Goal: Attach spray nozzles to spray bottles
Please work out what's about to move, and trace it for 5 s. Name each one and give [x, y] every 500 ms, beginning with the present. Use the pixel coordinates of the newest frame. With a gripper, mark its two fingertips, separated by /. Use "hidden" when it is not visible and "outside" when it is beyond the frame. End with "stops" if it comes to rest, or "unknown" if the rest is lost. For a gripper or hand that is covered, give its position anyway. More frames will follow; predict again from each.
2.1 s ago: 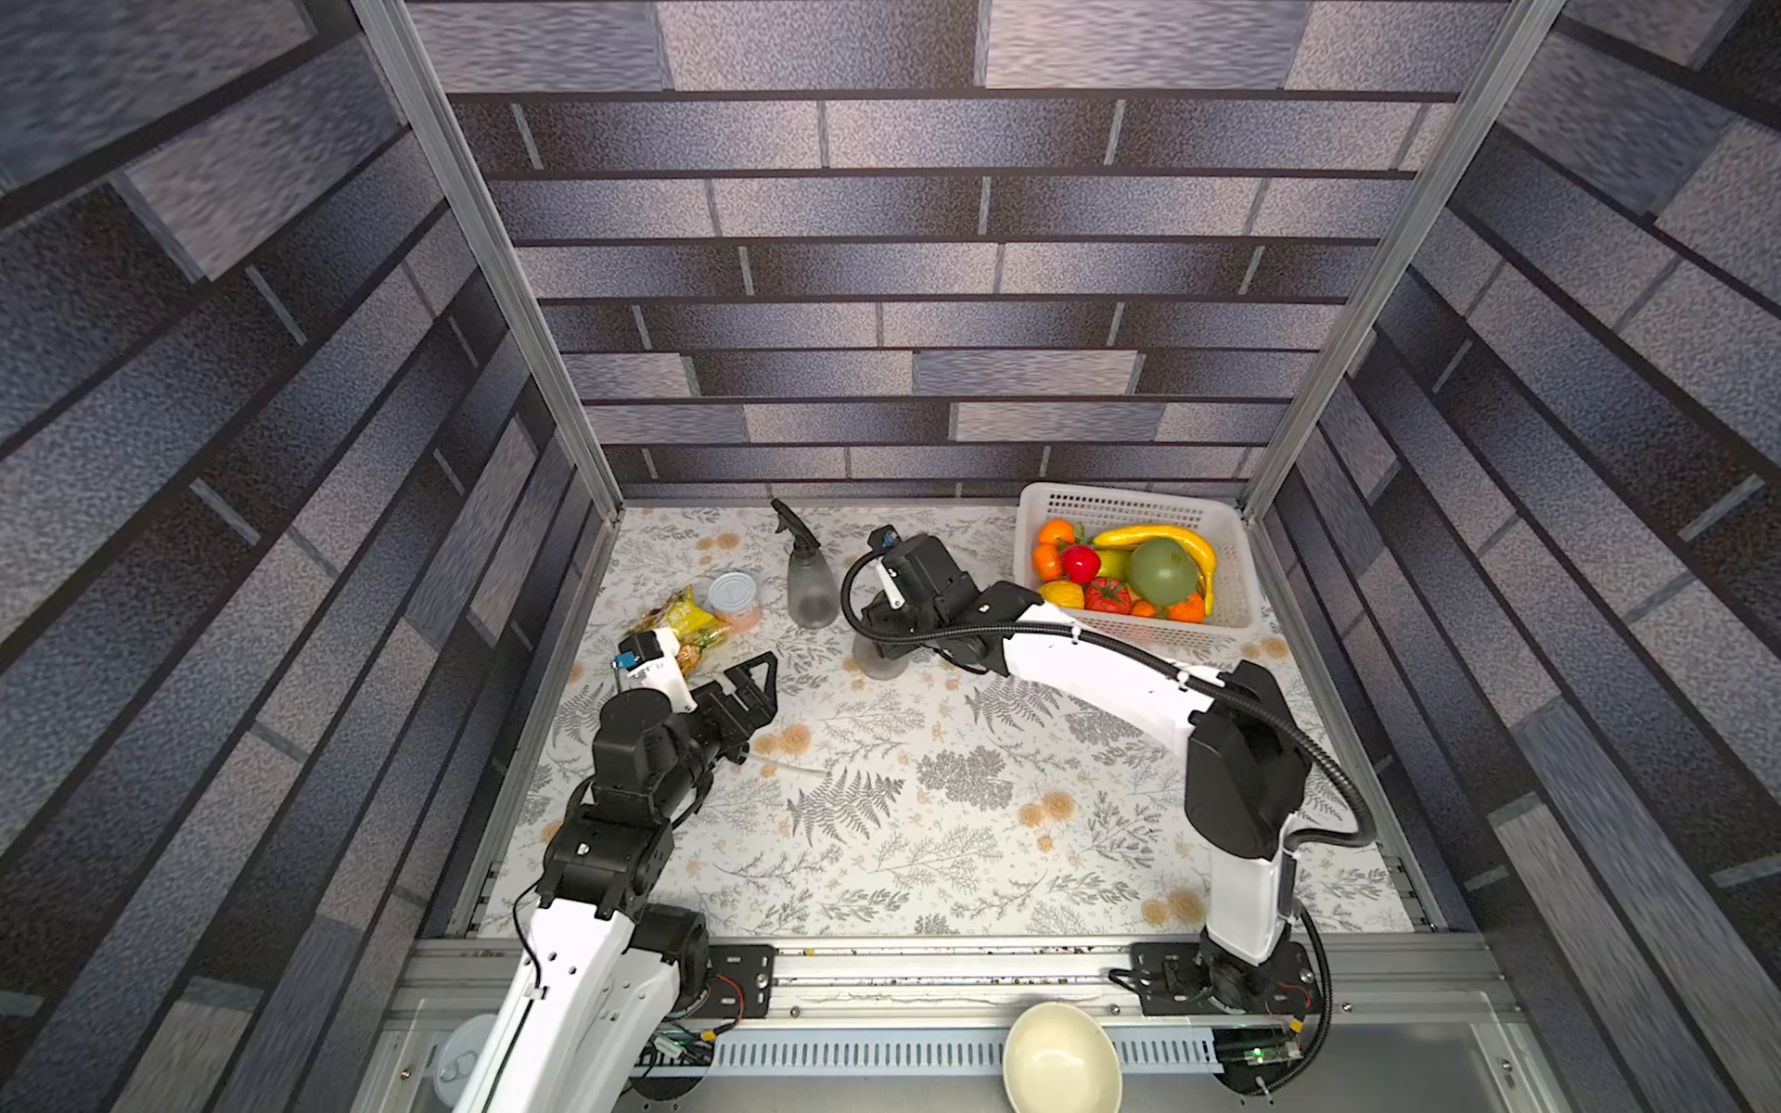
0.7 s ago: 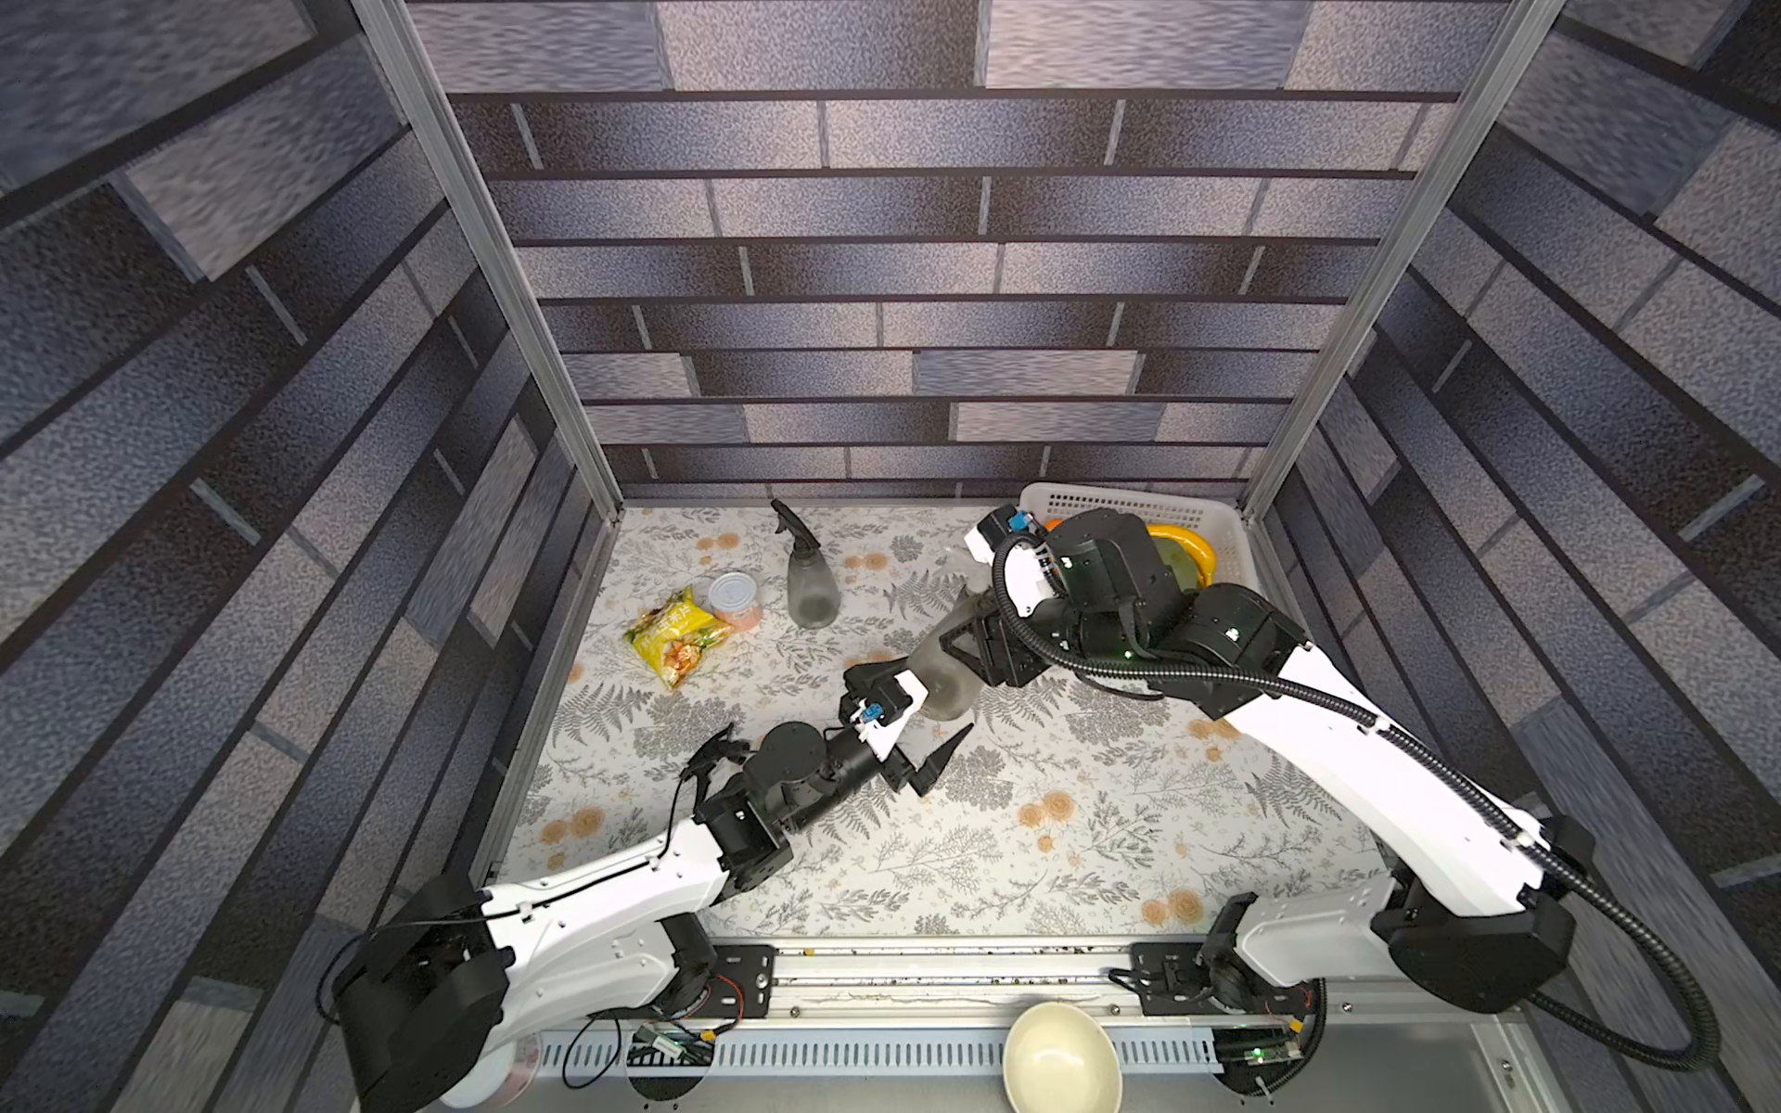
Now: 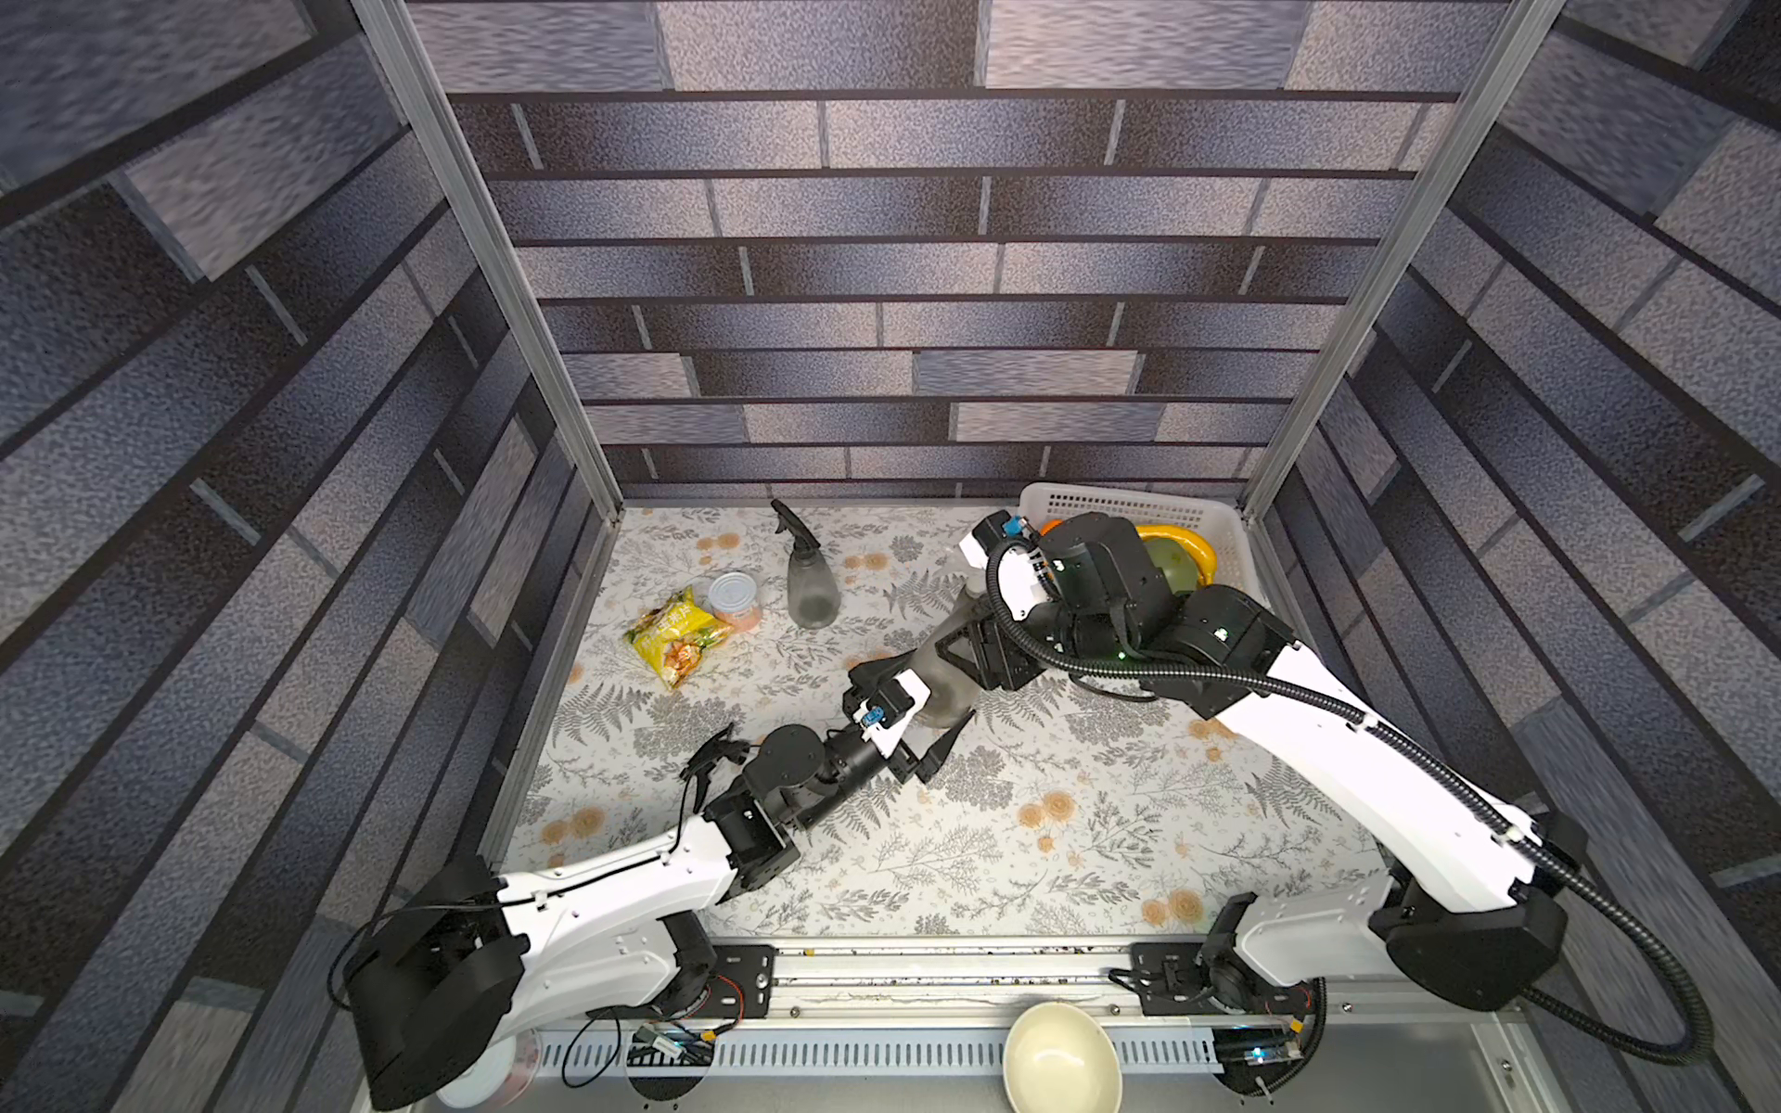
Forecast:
translucent gray spray bottle: [949, 662] [949, 662] [946, 662] [946, 662] [899, 637] [757, 615] [743, 623] [770, 624] [796, 626] [807, 633] [807, 646]
black trigger spray nozzle: [712, 757] [712, 757] [712, 757] [712, 757] [712, 757] hidden hidden hidden [885, 754] [897, 749] [904, 744]
robot's left gripper: [921, 654]/[973, 714] [917, 655]/[975, 721] [914, 653]/[968, 711] [916, 656]/[967, 710] [870, 640]/[929, 685] [752, 625]/[826, 658] [735, 629]/[810, 663] [737, 631]/[812, 665] [761, 631]/[833, 666] [802, 644]/[867, 679] [796, 656]/[859, 691]
robot's right gripper: [942, 644]/[977, 624] [939, 644]/[972, 625] [936, 644]/[969, 626] [933, 644]/[967, 626] [955, 624]/[999, 598] [887, 686]/[910, 667] [794, 760]/[816, 730] [797, 776]/[804, 767] [880, 781]/[884, 777] [939, 818]/[966, 803] [917, 759]/[940, 748]

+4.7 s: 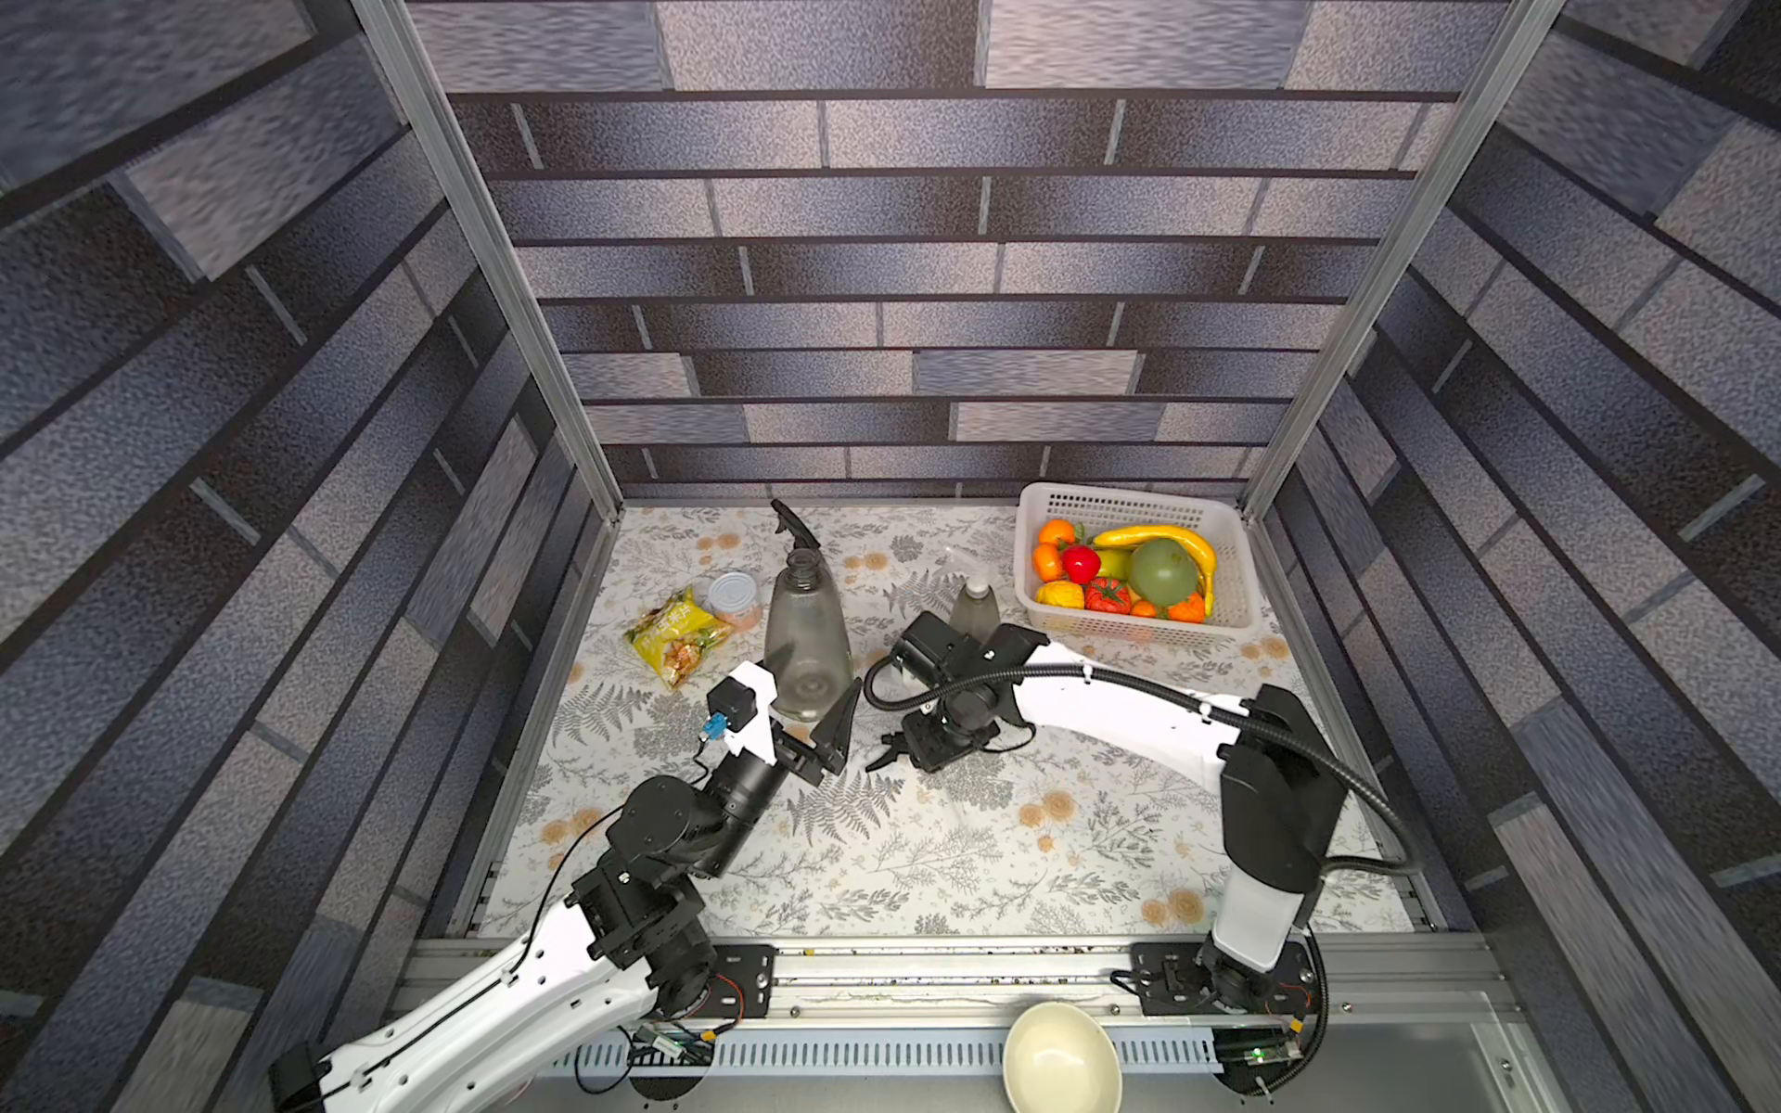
translucent gray spray bottle: [807, 637] [807, 651] [845, 664] [883, 677] [921, 690] [927, 696] [926, 694] [921, 684] stops
black trigger spray nozzle: [904, 746] [904, 743] [926, 671] [947, 598] [968, 526] [965, 490] [976, 468] [937, 515] [921, 559] stops
robot's left gripper: [797, 648]/[862, 683] [798, 659]/[861, 693] [799, 659]/[862, 695] [835, 660]/[893, 700] [902, 688]/[952, 741] [908, 690]/[958, 744] [907, 692]/[957, 745] [903, 681]/[954, 732] stops
robot's right gripper: [915, 761]/[940, 749] [921, 766]/[944, 755] [918, 759]/[936, 751] [940, 666]/[960, 658] [988, 549]/[1008, 537] [979, 518]/[996, 502] [998, 487]/[1016, 469] [954, 537]/[969, 522] [937, 587]/[948, 573] [924, 582]/[936, 568] [919, 602]/[930, 585]

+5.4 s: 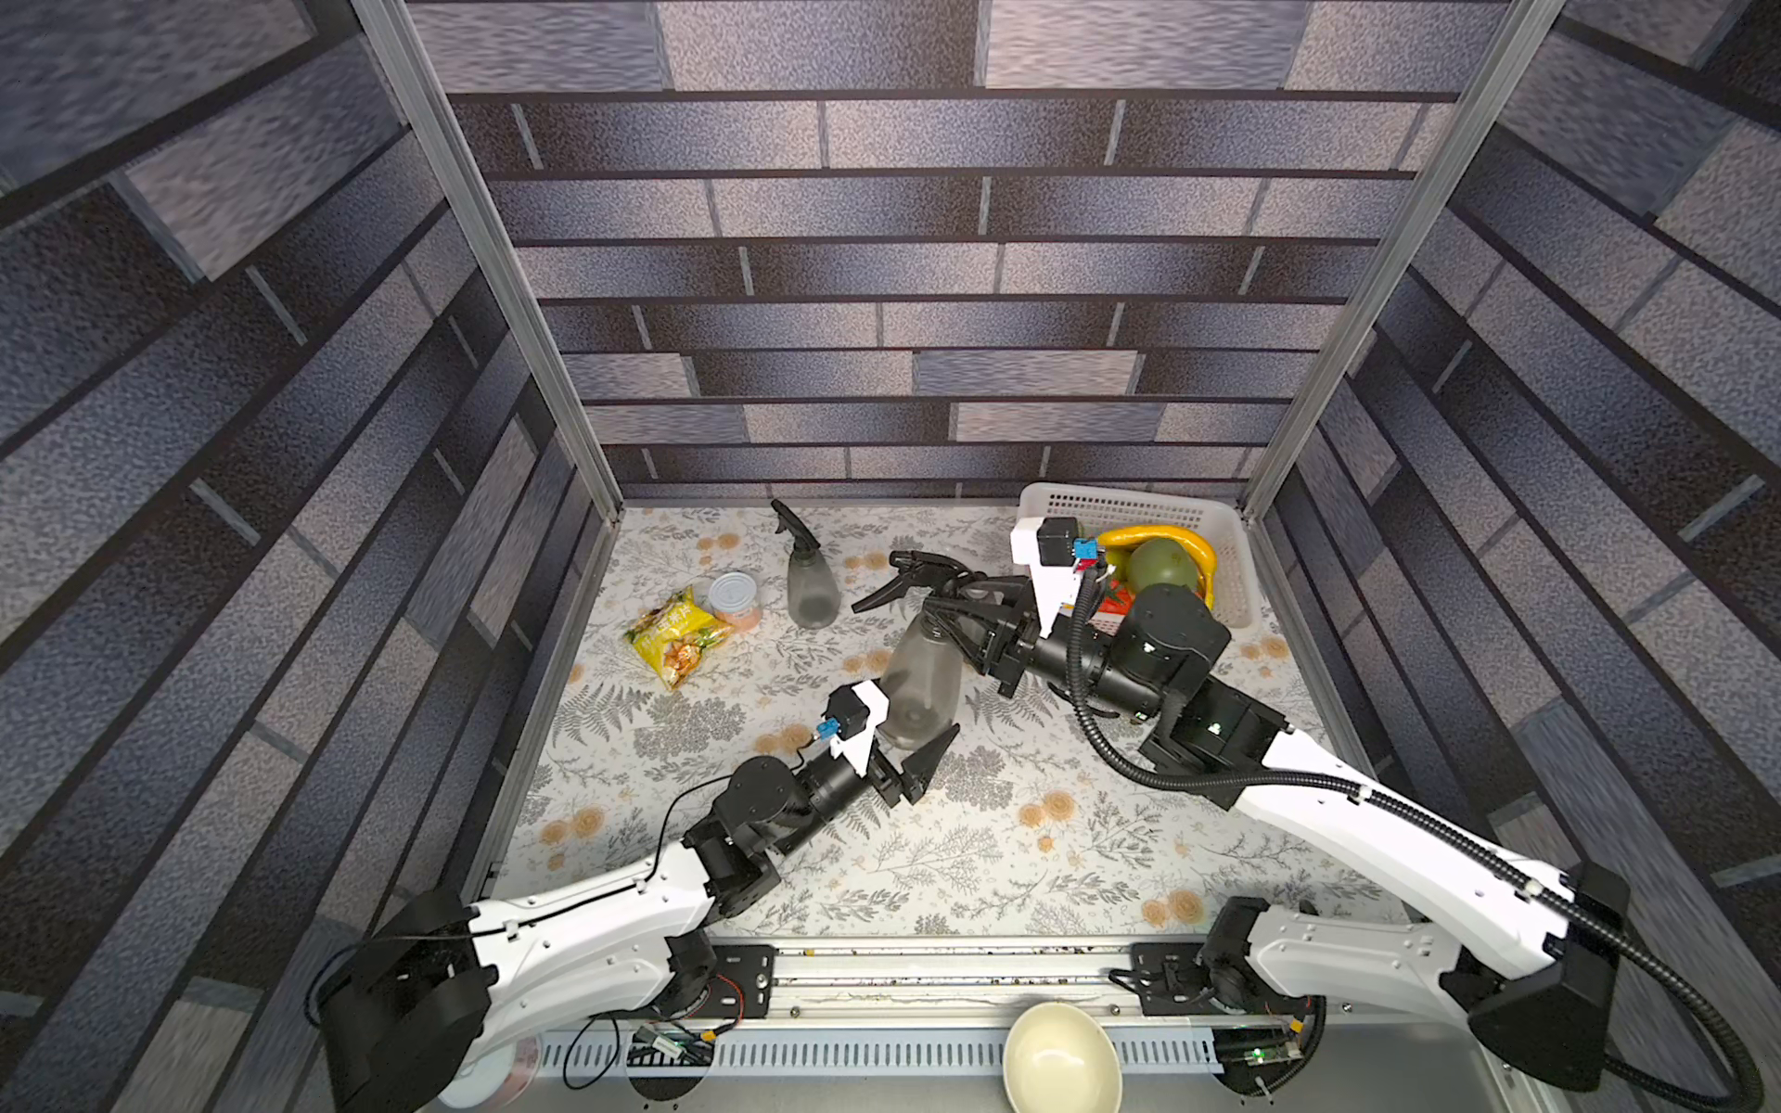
robot's left gripper: [906, 673]/[955, 724] [905, 651]/[960, 691] [914, 649]/[969, 694] [917, 648]/[972, 696] [915, 639]/[969, 689] [907, 632]/[963, 679] [909, 638]/[963, 687] [907, 641]/[960, 691] [908, 647]/[960, 698] stops
robot's right gripper: [923, 606]/[936, 589] [901, 575]/[924, 566] [912, 567]/[944, 557] [909, 574]/[946, 560] [902, 606]/[952, 576] [939, 649]/[986, 610] [947, 577]/[997, 529] [894, 569]/[920, 544] [912, 566]/[925, 554] stops

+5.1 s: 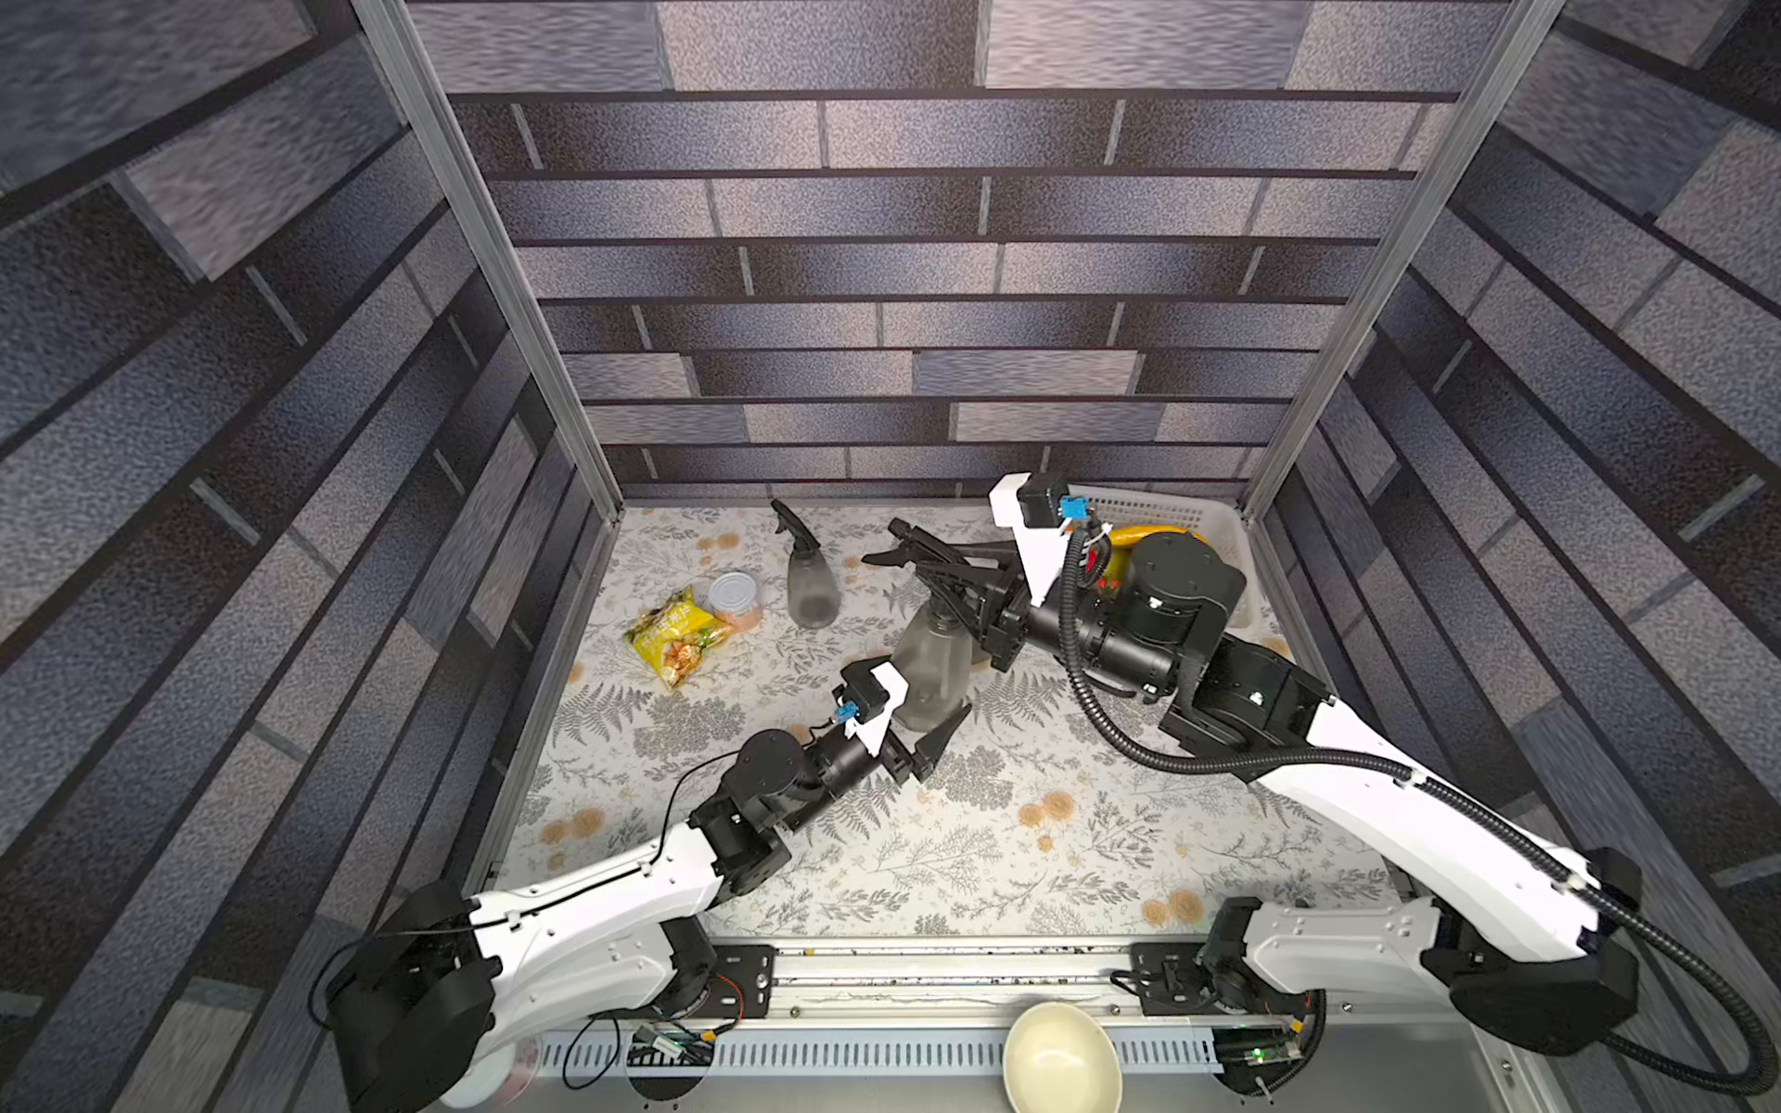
translucent gray spray bottle: [932, 659] [929, 659] [927, 659] [925, 655] [923, 652] [921, 648] stops
robot's left gripper: [917, 650]/[967, 705] [916, 651]/[966, 703] [913, 652]/[962, 705] [909, 654]/[959, 705] [905, 650]/[958, 693] [906, 638]/[961, 679] [907, 636]/[962, 678] [904, 632]/[960, 675] [896, 625]/[953, 667] [892, 626]/[947, 671] [898, 635]/[951, 684]
robot's right gripper: [922, 563]/[933, 550] [929, 535]/[940, 521] [923, 559]/[934, 548] [915, 563]/[926, 552] [923, 547]/[941, 543] [918, 538]/[938, 535] [903, 542]/[931, 535] [902, 558]/[939, 545] [904, 575]/[949, 555] [945, 575]/[978, 552] [943, 597]/[956, 574]

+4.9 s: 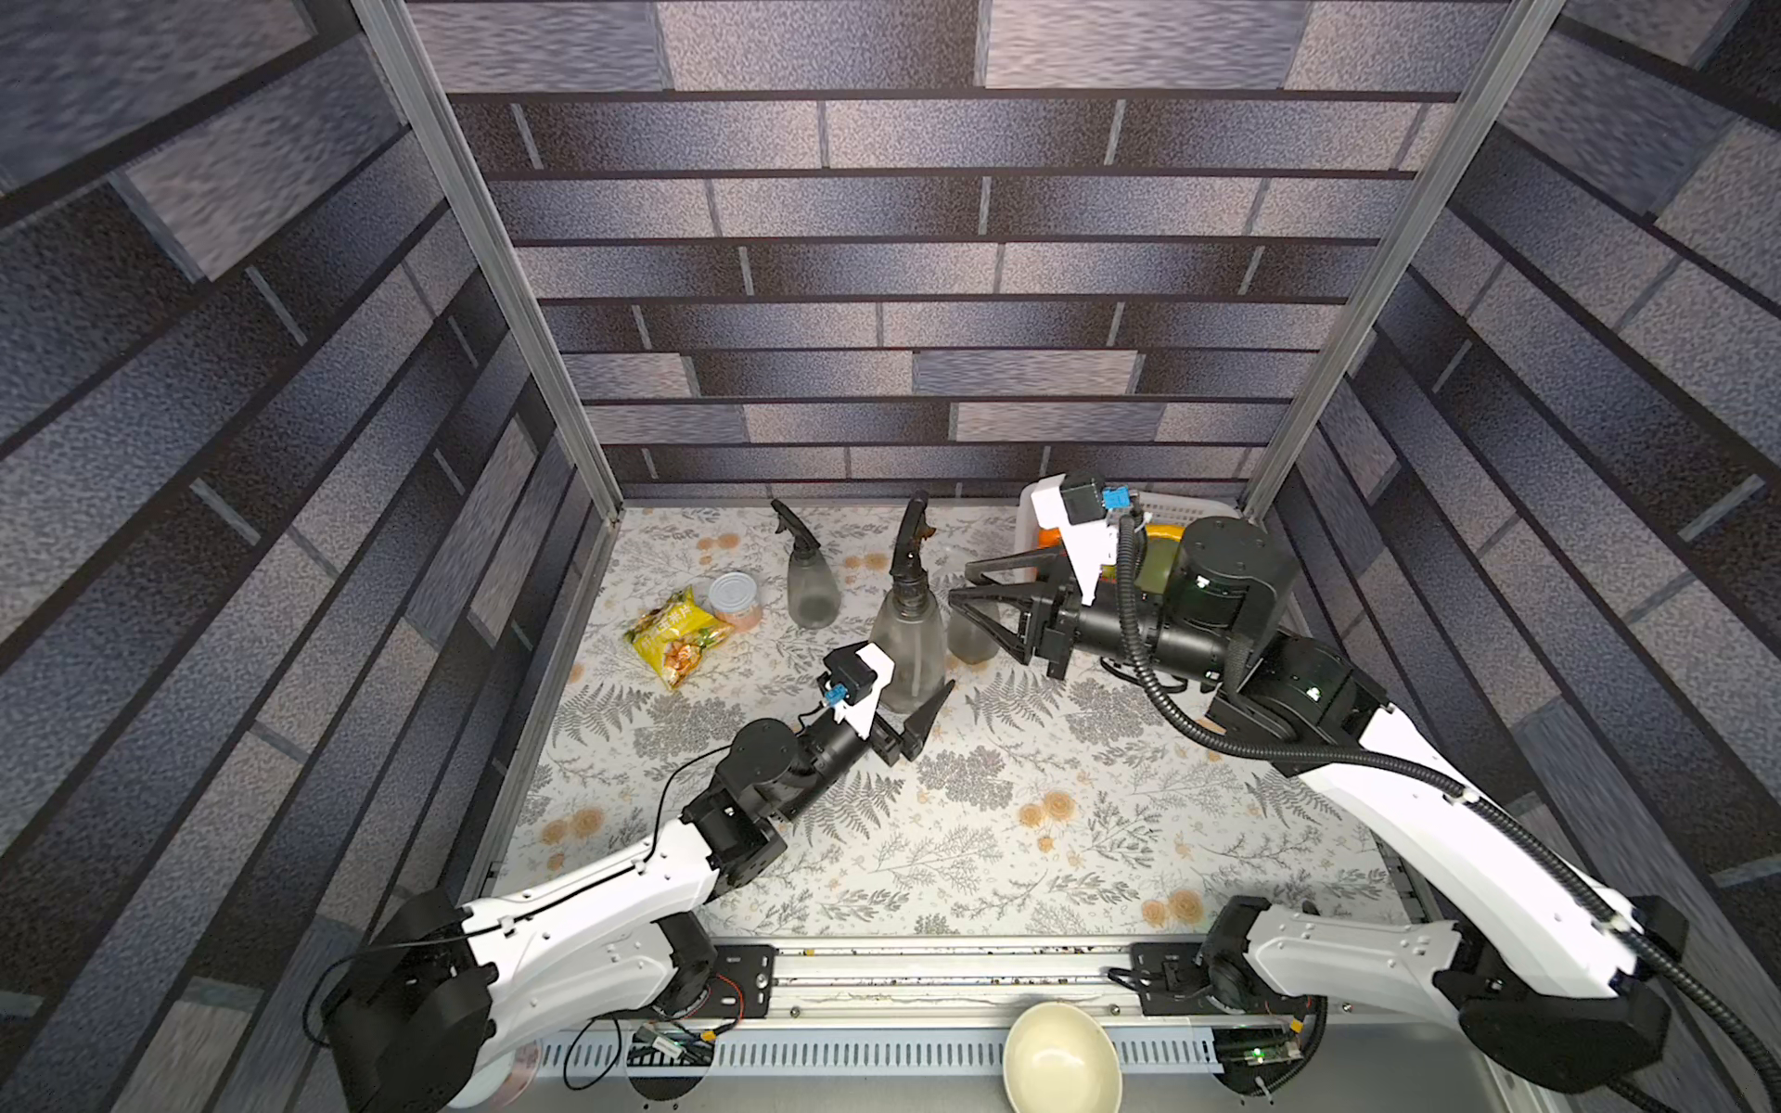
robot's right gripper: [950, 596]/[965, 572] [915, 599]/[926, 580] [908, 593]/[915, 579] [915, 598]/[923, 584] [921, 606]/[930, 589] [924, 619]/[935, 602] [921, 617]/[934, 601] [915, 607]/[935, 596] [910, 595]/[933, 590] stops

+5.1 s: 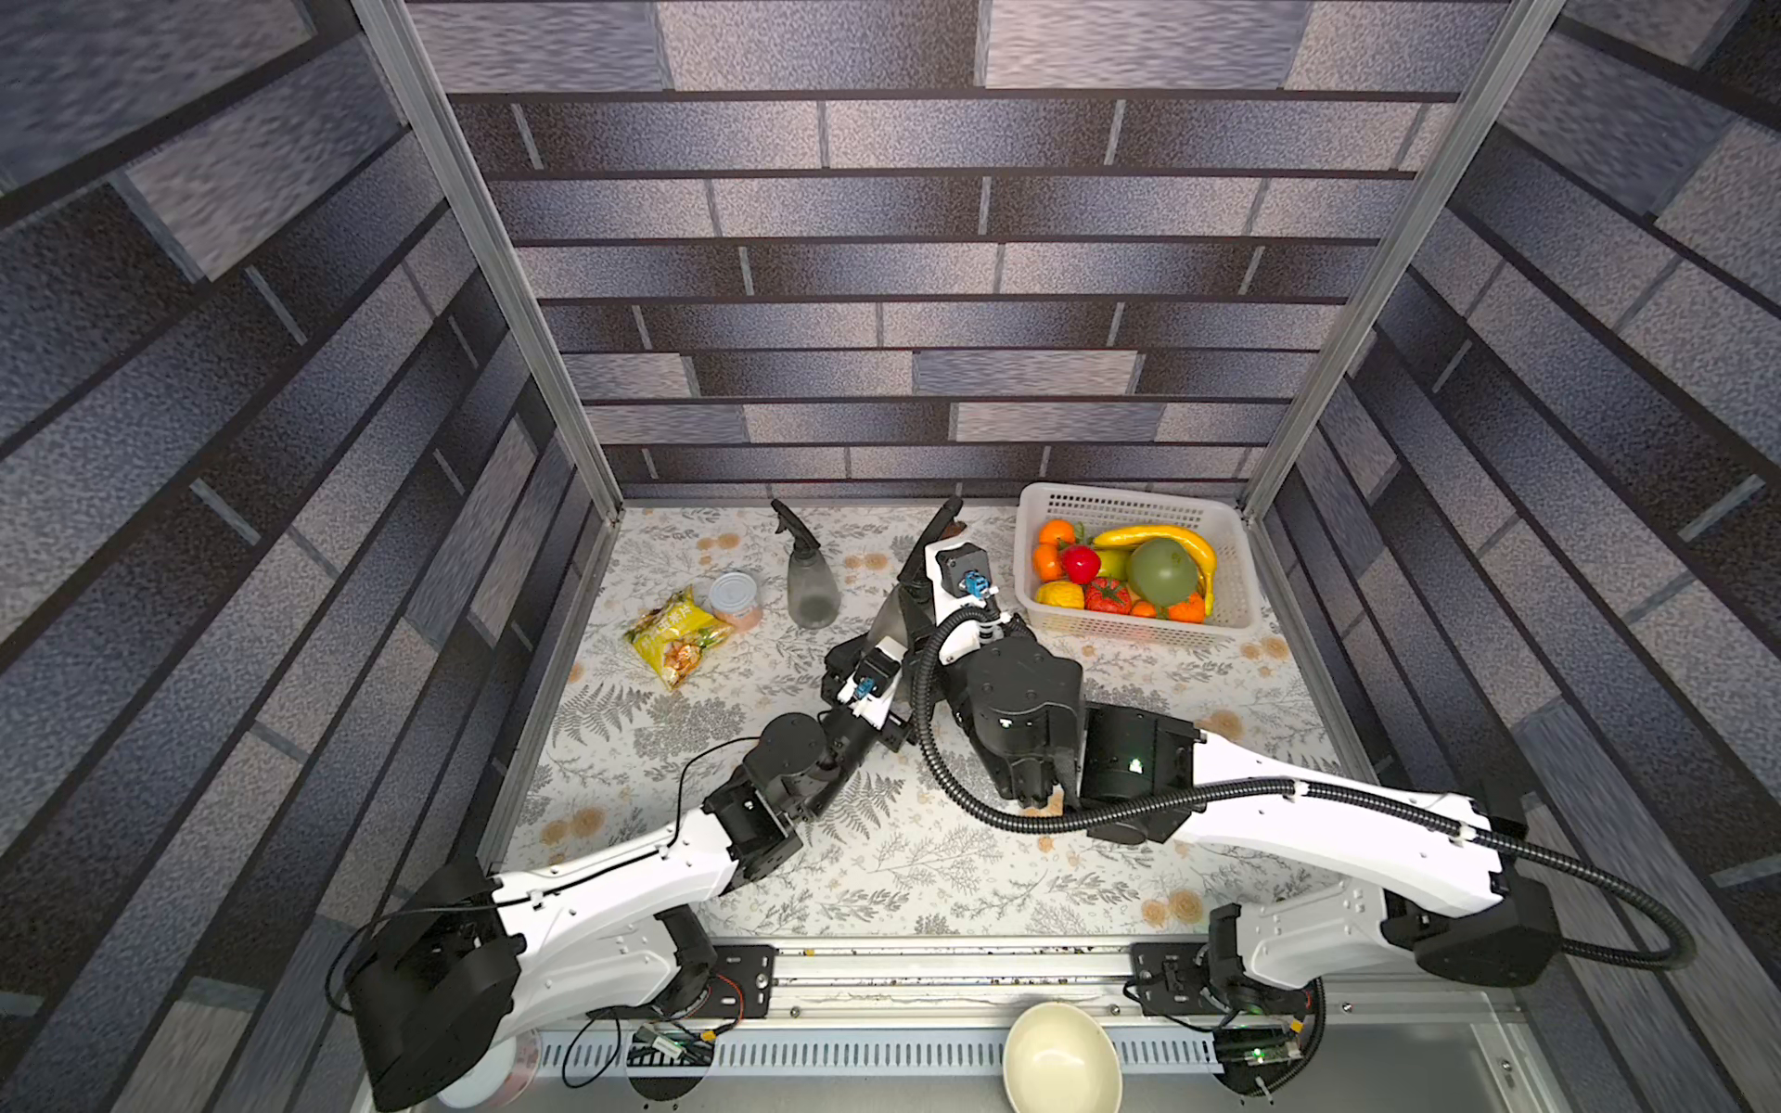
translucent gray spray bottle: [899, 632] [897, 629] [896, 628] [899, 639] [909, 654] [919, 660] [922, 663] [924, 666] [926, 670] [929, 669] [925, 654]
black trigger spray nozzle: [930, 540] [928, 540] [924, 541] [923, 547] [931, 556] [942, 563] stops
robot's left gripper: [887, 627]/[945, 668] [889, 621]/[946, 664] [881, 614]/[939, 656] [891, 629]/[944, 677] [911, 650]/[957, 704] [917, 651]/[961, 704] [919, 654]/[962, 707] [923, 658]/[965, 712] [923, 667]/[965, 721] [919, 669]/[963, 719] [905, 655]/[955, 697]
robot's right gripper: [900, 593]/[933, 582] [891, 606]/[932, 588] [924, 655]/[965, 630] [1021, 615]/[1076, 561] [947, 597]/[960, 535] [928, 593]/[929, 559] [917, 596]/[923, 577] [927, 599]/[935, 582] [929, 601]/[936, 586] [933, 605]/[942, 591] [916, 585]/[933, 576]

